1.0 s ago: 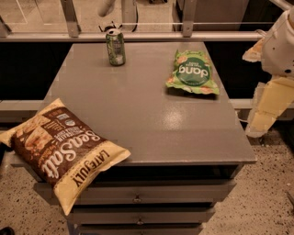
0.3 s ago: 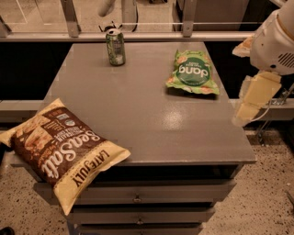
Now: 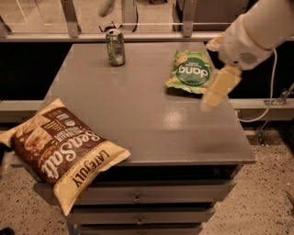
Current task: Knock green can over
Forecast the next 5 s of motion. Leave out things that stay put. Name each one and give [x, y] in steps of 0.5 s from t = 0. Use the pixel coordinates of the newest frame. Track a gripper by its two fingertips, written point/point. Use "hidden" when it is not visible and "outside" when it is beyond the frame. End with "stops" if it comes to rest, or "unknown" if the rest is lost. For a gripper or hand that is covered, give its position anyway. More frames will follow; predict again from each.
robot gripper: [205, 108]/[208, 46] [172, 94]/[181, 38] [157, 88]/[168, 34] [141, 81]/[159, 33] [128, 74]/[150, 33] [120, 66]/[142, 35] [113, 61]/[131, 37] [110, 55]/[122, 38] [107, 49]/[113, 39] [107, 47]/[111, 40] [104, 47]/[108, 39]

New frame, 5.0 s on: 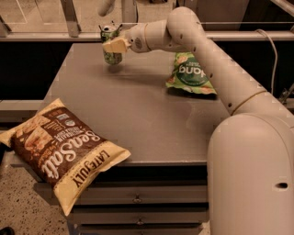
green soda can: [112, 45] [120, 40] [130, 40] [134, 54] [138, 66] [141, 76] [142, 80] [141, 82] [140, 80] [139, 76] [137, 71]
robot gripper: [104, 47]/[108, 39] [113, 44]/[116, 35] [125, 46]/[127, 37] [132, 61]/[132, 49] [137, 74]/[137, 61] [141, 85]/[140, 70] [144, 92]/[141, 70] [148, 97]/[139, 65] [152, 97]/[143, 61] [158, 97]/[152, 61] [163, 97]/[158, 61]

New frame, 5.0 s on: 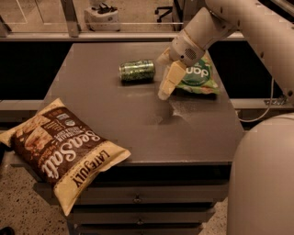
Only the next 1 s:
robot gripper: [163, 97]/[158, 61] [167, 95]/[165, 57] [180, 91]/[185, 45]

